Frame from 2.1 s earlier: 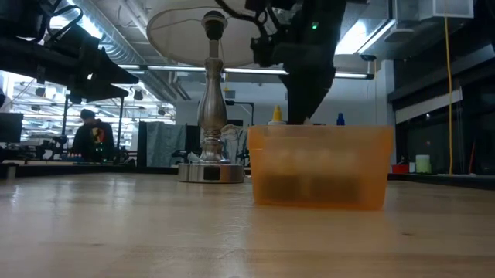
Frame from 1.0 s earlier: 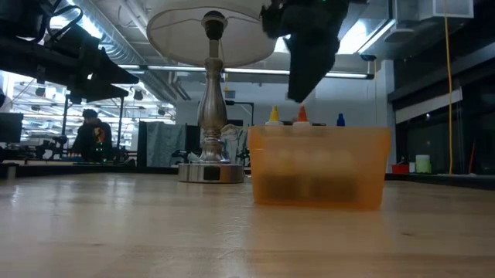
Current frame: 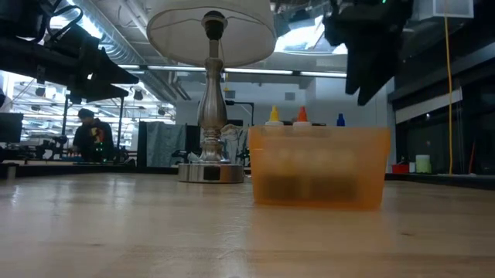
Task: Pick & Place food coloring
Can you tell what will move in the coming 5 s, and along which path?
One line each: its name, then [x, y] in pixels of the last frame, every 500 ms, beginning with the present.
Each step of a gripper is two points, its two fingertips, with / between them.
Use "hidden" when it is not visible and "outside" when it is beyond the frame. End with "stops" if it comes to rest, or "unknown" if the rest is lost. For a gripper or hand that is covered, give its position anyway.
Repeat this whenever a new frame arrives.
blue food coloring bottle: [340, 154] [340, 154] [340, 154] [341, 153] [345, 147] [348, 141] [338, 112] [331, 110] [328, 142] [326, 155] [326, 156]
robot's right gripper: [325, 70]/[341, 81] [316, 103]/[334, 107] [307, 112]/[324, 114] [312, 114]/[324, 115] [317, 114]/[323, 115] [323, 98]/[328, 98] [319, 55]/[325, 58] [296, 59]/[302, 63] [294, 91]/[300, 93] [296, 108]/[302, 109] [292, 100]/[304, 102]

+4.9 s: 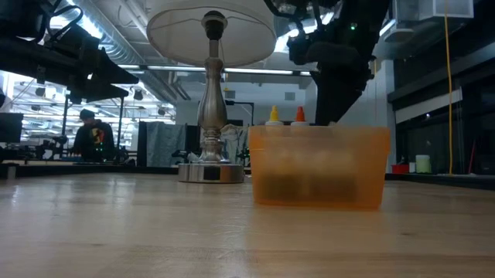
purple food coloring bottle: hidden hidden hidden hidden hidden hidden hidden hidden hidden [452, 85] [353, 89]
robot's right gripper: [294, 106]/[304, 107] [299, 65]/[317, 75] [348, 50]/[372, 66] [404, 64]/[433, 77] [465, 79]/outside outside outside outside outside [425, 19]/[421, 32] [314, 27]/[317, 37]

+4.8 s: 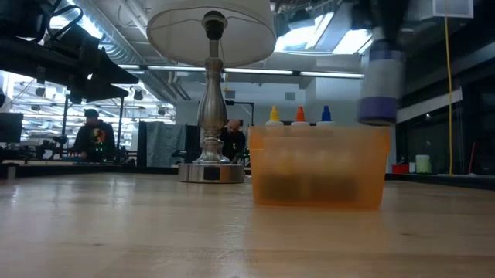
purple food coloring bottle: [382, 75] [309, 110] [291, 144] [284, 155] stops
robot's right gripper: [356, 16]/[356, 28] [288, 55]/[293, 61] [270, 90]/[275, 93] [263, 107]/[268, 109] [259, 95]/[269, 97] [267, 60]/[284, 71] [386, 14]/[386, 46] outside outside outside outside

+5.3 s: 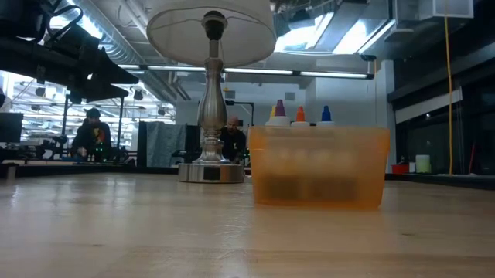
pink food coloring bottle: hidden hidden hidden [474, 59] [377, 72] [335, 103] [319, 134] [312, 153] stops
robot's right gripper: outside outside outside outside [332, 5]/[332, 18] [301, 44]/[304, 51] [291, 74]/[294, 80] [286, 97]/[290, 100] [284, 92]/[292, 96] [288, 44]/[293, 56] outside/[293, 3]

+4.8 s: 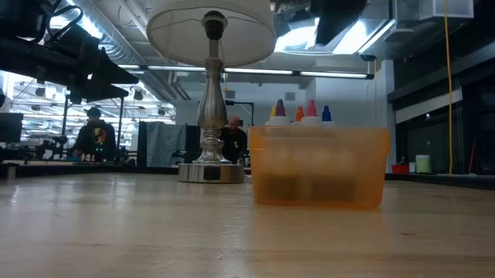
robot's right gripper: outside/[279, 24] outside outside [343, 41]/[356, 53] [351, 72]/[369, 81] [363, 84]/[383, 91] [365, 102]/[386, 109] stops

